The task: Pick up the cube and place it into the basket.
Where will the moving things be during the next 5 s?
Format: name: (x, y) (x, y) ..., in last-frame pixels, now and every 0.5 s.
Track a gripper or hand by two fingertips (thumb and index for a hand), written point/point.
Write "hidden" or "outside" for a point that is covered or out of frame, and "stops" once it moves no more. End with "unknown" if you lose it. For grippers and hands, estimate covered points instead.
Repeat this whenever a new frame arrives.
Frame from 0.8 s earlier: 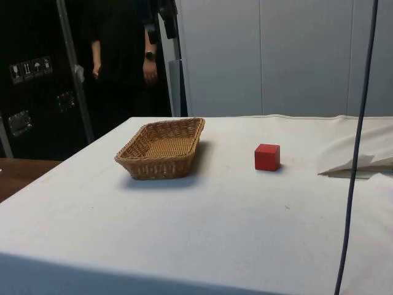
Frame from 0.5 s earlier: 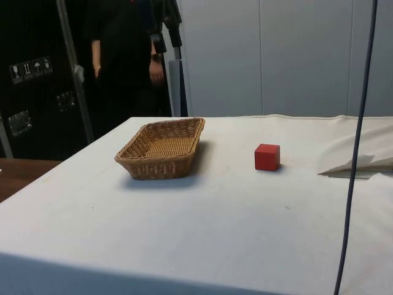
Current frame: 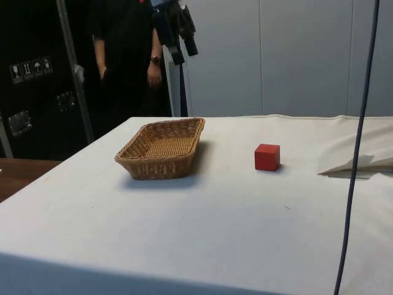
red cube: (267, 157) (267, 157) (267, 157) (267, 157) (267, 157) (267, 157) (267, 157) (267, 157) (267, 157) (264, 155) (250, 138)
robot gripper: (179, 63)/(193, 55) (203, 74)/(215, 63) (226, 86)/(235, 74) (246, 102)/(252, 88) (259, 123)/(263, 108) (265, 139)/(269, 124) (265, 151)/(272, 137) (265, 161)/(274, 148) (267, 164)/(273, 152) (266, 161)/(270, 151) (250, 144)/(255, 134)

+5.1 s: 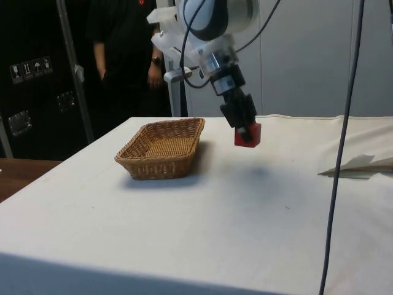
red cube: (247, 135) (231, 120) (213, 112) (195, 105) (179, 106) (173, 109) (168, 114) (165, 122) (161, 132) (161, 132) (154, 138)
robot gripper: (247, 141)/(252, 131) (230, 126)/(235, 117) (212, 117)/(218, 109) (193, 111)/(199, 103) (176, 111)/(183, 103) (170, 114)/(177, 106) (165, 119)/(172, 111) (162, 130)/(169, 121) (160, 139)/(167, 130) stops
hand on the left: (104, 77)/(103, 82) (104, 77)/(103, 82) outside outside (72, 9)/(68, 15) (71, 8)/(66, 15) stops

